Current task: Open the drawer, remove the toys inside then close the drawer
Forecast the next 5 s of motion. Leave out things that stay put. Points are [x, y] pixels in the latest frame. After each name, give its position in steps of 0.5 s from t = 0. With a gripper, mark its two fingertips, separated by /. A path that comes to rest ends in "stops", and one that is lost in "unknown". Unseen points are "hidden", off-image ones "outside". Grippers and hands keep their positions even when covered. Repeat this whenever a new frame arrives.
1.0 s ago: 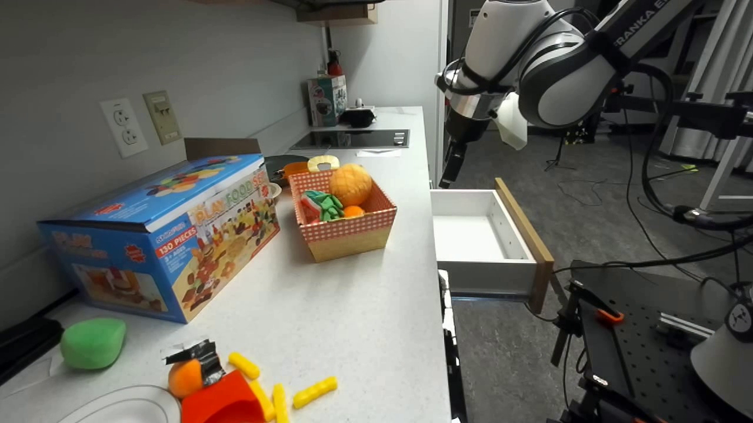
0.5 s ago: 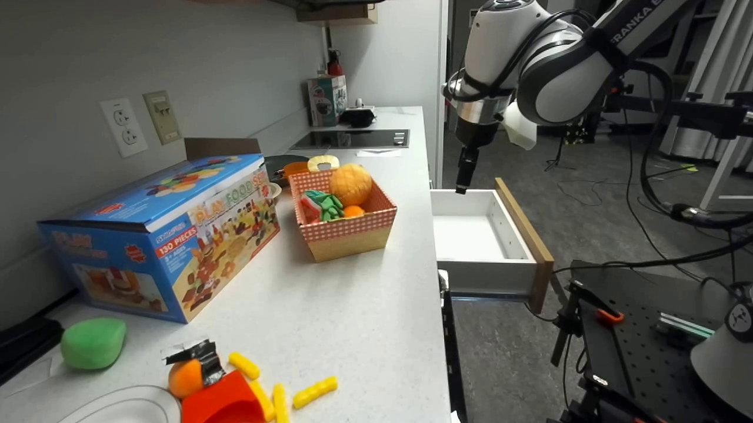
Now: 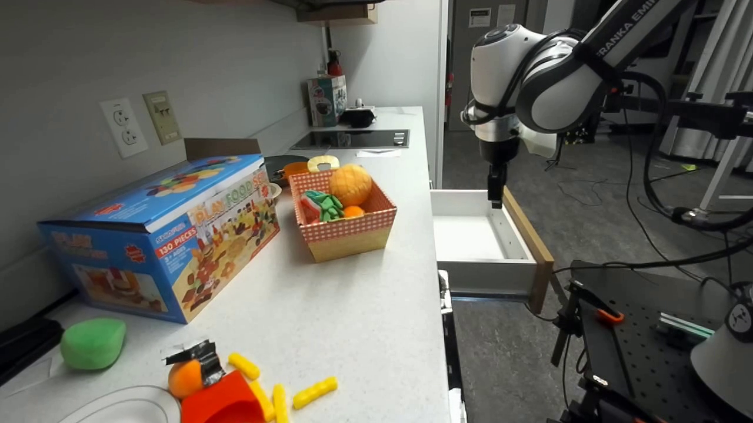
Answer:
white drawer with wooden front: [487, 242] [487, 242] [487, 242] [486, 242] [481, 242] [467, 239] [444, 230] [438, 227] stops
gripper: [502, 181]/[497, 206] [531, 199]/[529, 223] [552, 205]/[551, 228] [549, 210]/[549, 234] [535, 217]/[535, 240] [495, 219]/[499, 239] [439, 214]/[445, 233] [437, 209]/[443, 228] [445, 187]/[451, 207] [442, 158]/[447, 180] [445, 142]/[449, 167]

